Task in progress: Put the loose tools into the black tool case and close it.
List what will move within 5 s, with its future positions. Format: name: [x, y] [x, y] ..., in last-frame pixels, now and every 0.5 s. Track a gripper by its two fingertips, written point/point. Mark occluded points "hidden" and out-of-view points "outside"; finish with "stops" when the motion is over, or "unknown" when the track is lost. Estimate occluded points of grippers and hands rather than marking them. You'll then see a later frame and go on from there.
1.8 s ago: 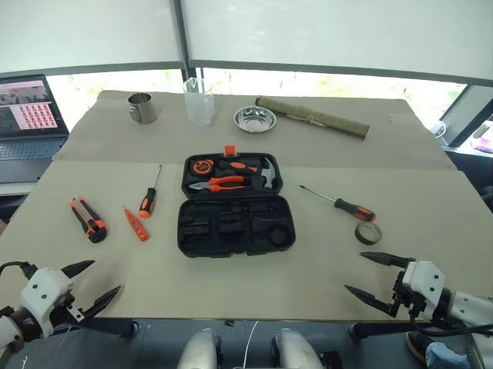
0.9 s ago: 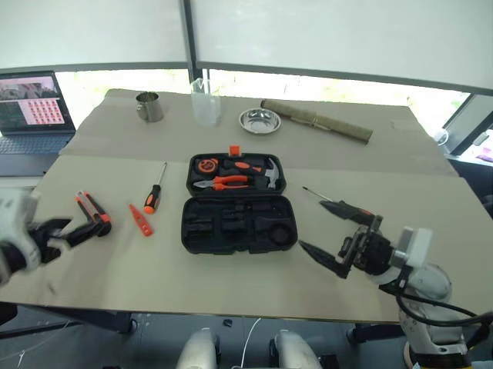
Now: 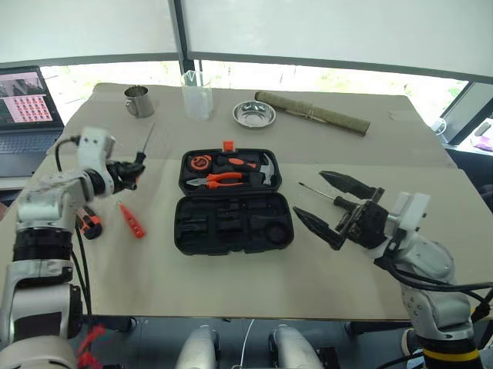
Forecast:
small black and orange screwdriver: [139, 161] [207, 189] [224, 202] [219, 202] [218, 203] [218, 203] [218, 204] [218, 204] [218, 204] [214, 204] [210, 204]
large black and orange screwdriver: [345, 205] [345, 205] [345, 205] [345, 205] [345, 205] [345, 205] [345, 205] [345, 205] [345, 205] [312, 190] [269, 190]
orange and black utility knife: [88, 218] [88, 218] [88, 218] [88, 218] [88, 218] [88, 218] [88, 218] [88, 218] [88, 218] [80, 220] [77, 218]
roll of black tape: hidden [367, 231] [367, 231] [367, 231] [367, 231] [367, 231] [367, 231] [367, 231] [367, 231] [362, 228] [358, 225]
left gripper: [143, 165]/[144, 168] [202, 189]/[201, 194] [215, 200]/[214, 205] [213, 197]/[211, 207] [222, 189]/[219, 201] [205, 184]/[209, 199] [188, 179]/[198, 197] [176, 193]/[185, 224] [180, 208]/[187, 244] [176, 211]/[184, 246] [167, 218]/[177, 252]
right gripper: [319, 171]/[293, 207] [327, 186]/[303, 220] [331, 192]/[307, 227] [331, 191]/[307, 226] [340, 196]/[315, 229] [362, 208]/[335, 236] [384, 219]/[356, 243] [379, 220]/[360, 237] [337, 197]/[334, 209] [304, 187]/[306, 195] [263, 188]/[266, 196]

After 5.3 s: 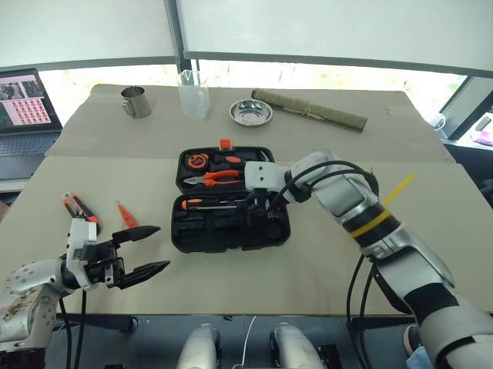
large black and orange screwdriver: [243, 207] [242, 209] [240, 214] [239, 218] [242, 218] [242, 218] [244, 218] stops
orange voltage tester pen: [129, 219] [127, 221] [125, 223] [122, 224] [122, 224] [122, 224] [126, 223] [131, 222] [132, 222] [133, 222] [139, 224]
left gripper: [161, 228]/[171, 261] [160, 228]/[170, 261] [158, 226]/[170, 259] [156, 224]/[169, 258] [154, 222]/[168, 254] [144, 221]/[162, 249] [86, 233]/[117, 244] [82, 234]/[111, 231] [143, 211]/[147, 218] [140, 213]/[146, 220] [141, 223]/[152, 232]
right gripper: [238, 204]/[238, 210] [238, 205]/[238, 211] [235, 208]/[234, 214] [232, 211]/[231, 217] [230, 206]/[230, 215] [225, 198]/[229, 212] [282, 186]/[275, 215] [305, 188]/[295, 229] [294, 183]/[286, 226] [292, 169]/[280, 213] [294, 167]/[282, 211]

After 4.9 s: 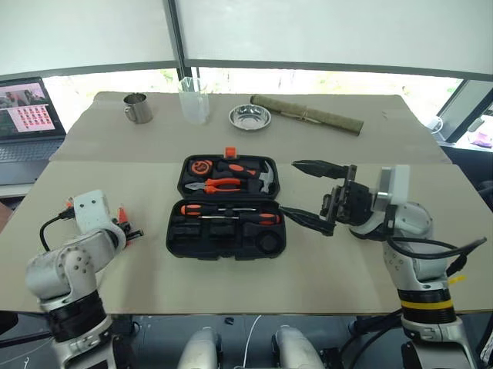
orange voltage tester pen: [125, 225] [197, 220] [213, 224] [209, 222] [205, 220] [203, 220] stops
orange and black utility knife: [83, 216] [83, 216] [83, 216] [83, 216] [83, 216] [83, 216] [83, 216] [83, 216] [83, 216] [83, 216] [99, 207]
left gripper: [129, 224]/[143, 233] [189, 215]/[189, 227] [208, 221]/[207, 229] [204, 220]/[203, 228] [202, 211]/[200, 231] [213, 192]/[214, 204] [209, 216]/[207, 220] [154, 214]/[164, 220] [35, 266]/[72, 264] [74, 211]/[81, 220] [99, 207]/[111, 208]
right gripper: [291, 163]/[278, 207] [307, 185]/[296, 226] [307, 203]/[297, 242] [309, 202]/[298, 242] [309, 200]/[297, 240] [307, 199]/[297, 238] [306, 196]/[293, 235] [304, 194]/[291, 233] [299, 200]/[287, 242] [293, 189]/[281, 230] [291, 189]/[277, 230]

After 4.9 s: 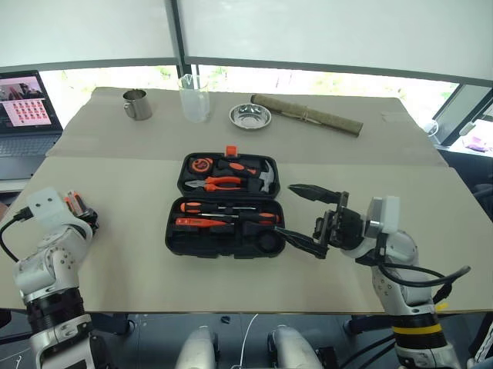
orange and black utility knife: [82, 214] [167, 176] [216, 236] [214, 239] [211, 242] stops
left gripper: [83, 214]/[96, 214] [163, 176]/[171, 184] [208, 233]/[206, 245] [209, 226]/[207, 247] [209, 219]/[208, 249] [217, 217]/[213, 242] [220, 226]/[217, 241] [223, 235]/[222, 240] [194, 221]/[195, 252] [199, 211]/[200, 247] [204, 210]/[207, 247]
right gripper: [287, 187]/[273, 228] [303, 197]/[290, 238] [323, 206]/[307, 245] [324, 206]/[308, 244] [326, 205]/[309, 243] [327, 206]/[310, 243] [328, 205]/[310, 242] [329, 204]/[310, 241] [395, 243]/[366, 267] [383, 223]/[361, 249] [367, 220]/[355, 235]

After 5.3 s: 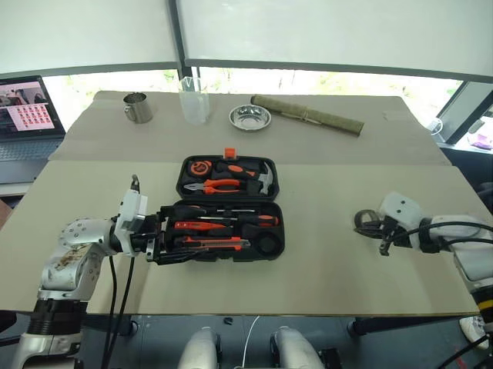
small black and orange screwdriver: [213, 208] [213, 208] [213, 208] [213, 208] [213, 208] [215, 217] [220, 231] stops
large black and orange screwdriver: [246, 218] [246, 218] [246, 218] [246, 218] [246, 218] [251, 225] [259, 238] [260, 242] stops
orange voltage tester pen: [200, 225] [200, 225] [200, 225] [200, 225] [200, 225] [204, 234] [211, 249] stops
orange and black utility knife: [212, 244] [212, 244] [212, 244] [212, 244] [212, 244] [217, 254] [224, 270] stops
roll of black tape: [367, 221] [294, 229] [268, 239] [268, 244] [268, 244] [275, 251] [285, 265] [287, 270] stops
black tool case: [227, 207] [227, 207] [227, 207] [227, 207] [227, 207] [231, 215] [238, 229] stops
left gripper: [206, 211]/[210, 249] [198, 227]/[198, 269] [193, 233]/[193, 274] [181, 224]/[185, 257] [151, 196]/[162, 204] [176, 206]/[177, 210] [188, 220]/[187, 225] [171, 216]/[179, 224] [159, 204]/[174, 213] [189, 194]/[189, 198] [189, 199]/[189, 203]
right gripper: [360, 223]/[354, 230] [287, 234]/[283, 243] [262, 240]/[261, 259] [269, 233]/[271, 258] [291, 201]/[287, 212] [283, 207]/[284, 211] [290, 220]/[290, 224] [302, 213]/[296, 223] [305, 198]/[294, 211] [280, 198]/[280, 202] [283, 199]/[283, 203]

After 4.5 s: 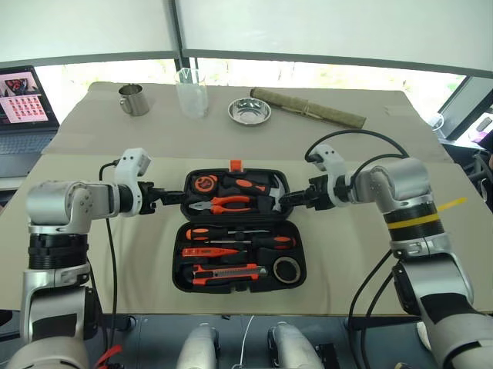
small black and orange screwdriver: [222, 233] [222, 233] [221, 224] [219, 210] [222, 224] hidden hidden hidden hidden hidden hidden
large black and orange screwdriver: [260, 242] [260, 242] [259, 234] [256, 221] [259, 228] hidden hidden hidden hidden hidden hidden
orange voltage tester pen: [212, 252] [212, 252] [211, 243] [209, 228] [215, 241] hidden hidden hidden hidden hidden hidden
orange and black utility knife: [225, 273] [225, 273] [223, 264] [221, 249] [229, 259] hidden hidden hidden hidden hidden hidden
roll of black tape: [287, 270] [287, 270] [284, 262] [280, 248] [289, 251] hidden hidden hidden hidden hidden hidden
black tool case: [240, 232] [240, 232] [238, 220] [237, 202] [245, 232] [249, 241] [242, 234] [239, 218] [239, 211] stops
left gripper: [189, 194]/[189, 198] [189, 199]/[189, 203] [186, 192]/[187, 196] [179, 179]/[183, 183] [171, 212]/[176, 216] [164, 214]/[167, 219] [186, 213]/[186, 218] [186, 218]/[186, 222] [205, 212]/[205, 215] [241, 197]/[242, 200] [249, 194]/[249, 197]
right gripper: [280, 198]/[280, 202] [283, 199]/[283, 203] [288, 191]/[288, 196] [293, 180]/[293, 184] [308, 206]/[304, 212] [329, 247]/[327, 252] [292, 262]/[292, 265] [283, 220]/[282, 223] [283, 209]/[283, 212] [285, 228]/[285, 230] [281, 224]/[281, 226]

